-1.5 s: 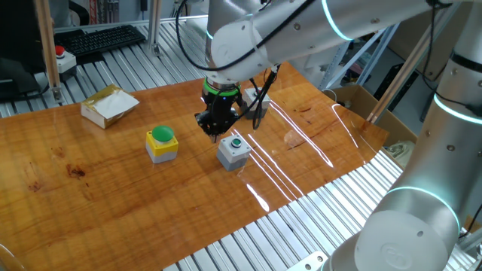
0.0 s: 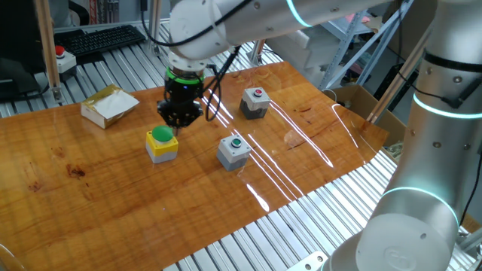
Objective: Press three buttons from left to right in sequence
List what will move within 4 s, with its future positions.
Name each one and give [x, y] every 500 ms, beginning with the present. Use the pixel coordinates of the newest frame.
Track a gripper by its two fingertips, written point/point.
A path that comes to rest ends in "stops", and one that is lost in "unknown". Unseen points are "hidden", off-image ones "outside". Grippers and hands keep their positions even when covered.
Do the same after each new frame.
gripper: [175, 135]/[175, 135] [169, 132]/[169, 132] [163, 130]/[163, 130] [162, 132]/[162, 132] [160, 131]/[160, 131] [161, 131]/[161, 131] [169, 127]/[169, 127] [175, 124]/[175, 124] [194, 121]/[194, 121]

